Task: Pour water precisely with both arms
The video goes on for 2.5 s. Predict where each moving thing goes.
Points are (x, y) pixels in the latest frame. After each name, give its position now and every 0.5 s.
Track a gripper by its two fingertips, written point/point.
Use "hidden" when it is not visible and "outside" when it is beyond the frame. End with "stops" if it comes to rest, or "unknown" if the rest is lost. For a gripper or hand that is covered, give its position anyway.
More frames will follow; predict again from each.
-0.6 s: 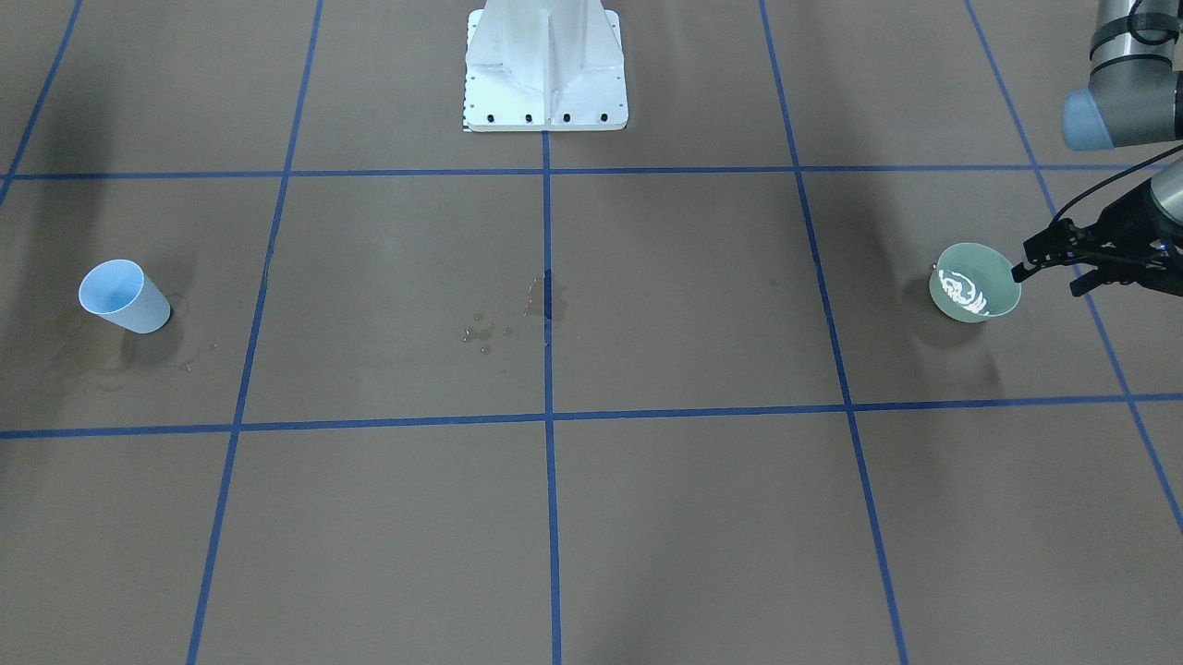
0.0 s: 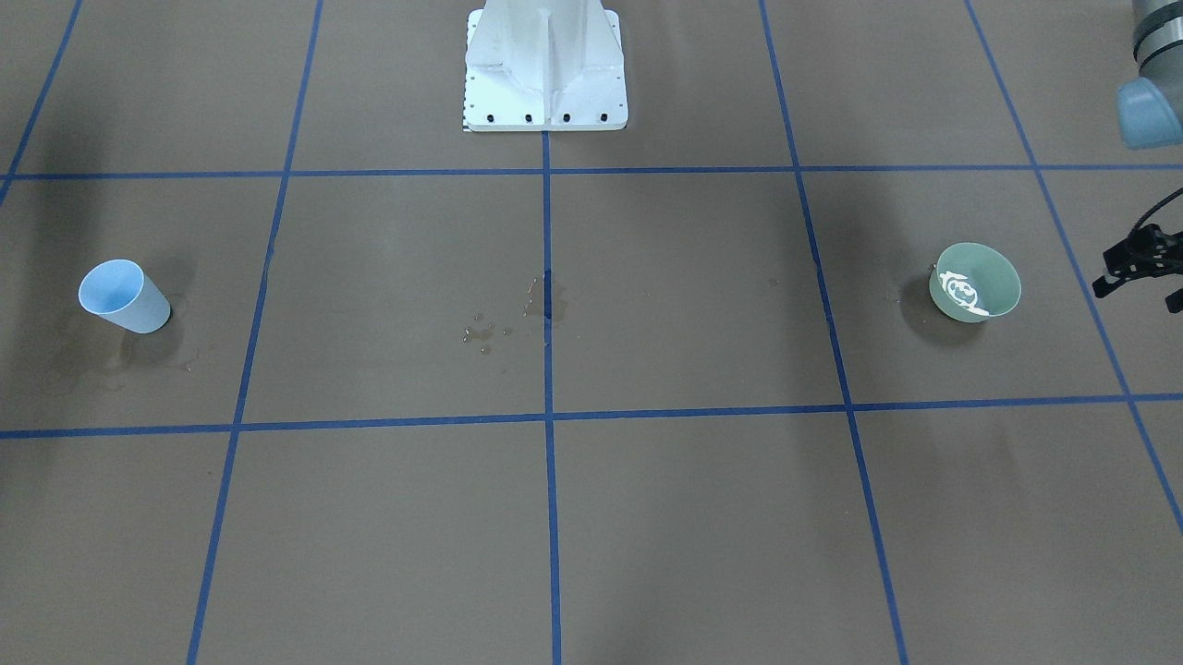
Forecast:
robot's left gripper: (1158, 307)/(1091, 292) outside/(1173, 280) outside/(1180, 257) outside/(1176, 245) outside/(1172, 234) outside/(1171, 230)

